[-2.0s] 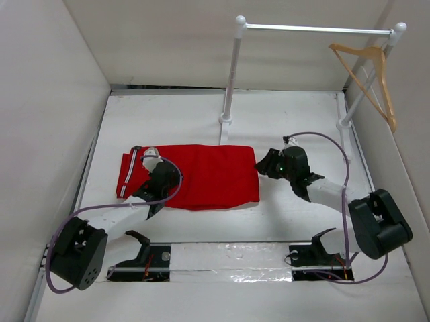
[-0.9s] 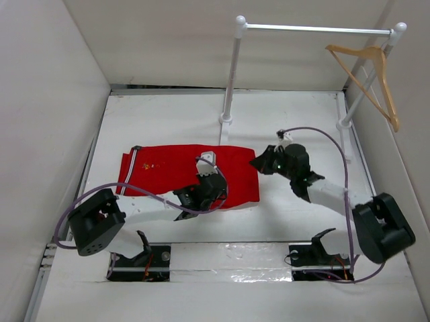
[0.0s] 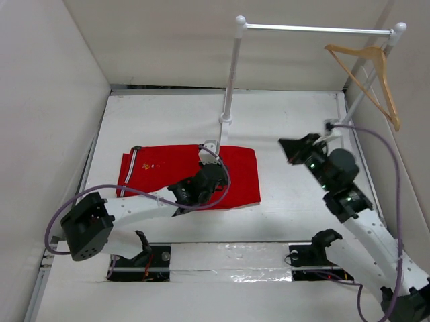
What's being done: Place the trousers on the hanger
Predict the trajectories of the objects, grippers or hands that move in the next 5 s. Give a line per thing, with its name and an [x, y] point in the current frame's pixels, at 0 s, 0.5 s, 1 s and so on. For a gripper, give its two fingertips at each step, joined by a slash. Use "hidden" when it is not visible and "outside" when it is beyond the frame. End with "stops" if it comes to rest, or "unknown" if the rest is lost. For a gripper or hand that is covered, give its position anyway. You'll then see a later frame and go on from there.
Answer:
wooden hanger: [370, 80] [370, 79] [370, 79] [366, 77] [364, 76] [350, 76] [342, 74] [334, 82] [296, 115] [277, 141] [274, 148]
robot's left gripper: [226, 167]/[228, 167] [226, 164]/[228, 165] [226, 168]/[229, 169] [227, 169]/[230, 170] [227, 170]/[230, 171] [227, 170]/[230, 172] [226, 170]/[233, 172] [228, 170]/[239, 173] [251, 144]/[266, 148] [274, 135]/[291, 139] [269, 128]/[283, 129]
robot's right gripper: [279, 139]/[279, 139] [336, 64]/[347, 68] [378, 81]/[401, 88] [368, 91]/[390, 96] [367, 93]/[375, 95] [348, 100]/[350, 100] [343, 92]/[345, 92] [335, 98]/[337, 98] [298, 135]/[299, 135] [273, 162]/[275, 162] [273, 165]/[274, 165]

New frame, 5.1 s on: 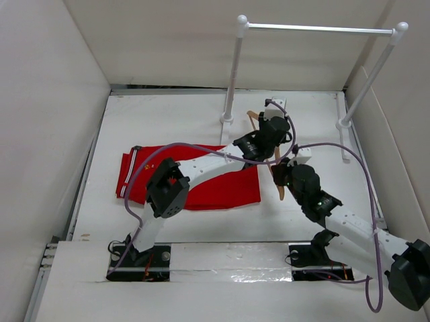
red trousers: [191, 176] [191, 176] [191, 176] [191, 176] [195, 176] [208, 177] [227, 179] [229, 180] [229, 180] [235, 175] [239, 173]
wooden hanger: [274, 148] [271, 158] [262, 172] [260, 179] [255, 178] [247, 178] [234, 181] [228, 181] [225, 180] [227, 172] [229, 169]
robot's left gripper: [272, 127]/[281, 128] [275, 131]/[279, 131] [254, 151]/[257, 151] [247, 166]/[251, 165] [245, 165]/[248, 164] [235, 164]/[238, 163] [222, 167]/[225, 166] [218, 166]/[222, 165] [220, 163]/[223, 163] [221, 156]/[225, 156] [224, 148]/[228, 148]
robot's right gripper: [273, 165]/[274, 165] [271, 170]/[274, 170] [271, 172]/[278, 171] [260, 179]/[262, 179] [250, 177]/[255, 176] [270, 166]/[270, 166] [298, 171]/[298, 171] [296, 179]/[296, 179] [296, 179]/[296, 179] [283, 165]/[283, 165] [230, 186]/[240, 181]

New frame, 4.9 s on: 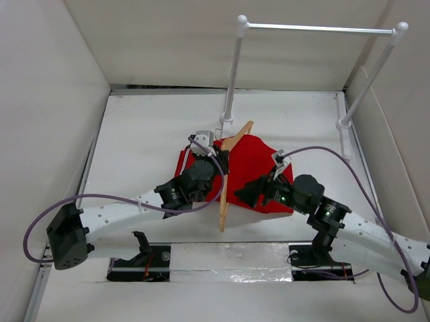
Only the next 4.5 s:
red trousers: [239, 174] [240, 171] [244, 166] [242, 162] [285, 132] [302, 117] [309, 110] [314, 113] [313, 111] [312, 105]
wooden hanger: [228, 170] [231, 165] [238, 153] [250, 145] [289, 109] [312, 88] [321, 81] [324, 82] [328, 87] [329, 83]
robot's left gripper: [224, 150]/[228, 150] [226, 145]/[230, 145] [233, 134]/[237, 134] [236, 96]/[253, 97] [208, 121]/[223, 122] [203, 156]/[216, 156] [202, 161]/[214, 161] [203, 162]/[215, 162] [196, 160]/[213, 159] [179, 160]/[197, 157]
robot's right gripper: [234, 190]/[244, 184] [218, 182]/[227, 179] [221, 171]/[223, 171] [236, 155]/[237, 155] [275, 113]/[275, 114] [304, 85]/[304, 87] [315, 77]/[314, 79] [316, 81]/[316, 83] [322, 83]/[326, 91] [296, 133]/[308, 130]

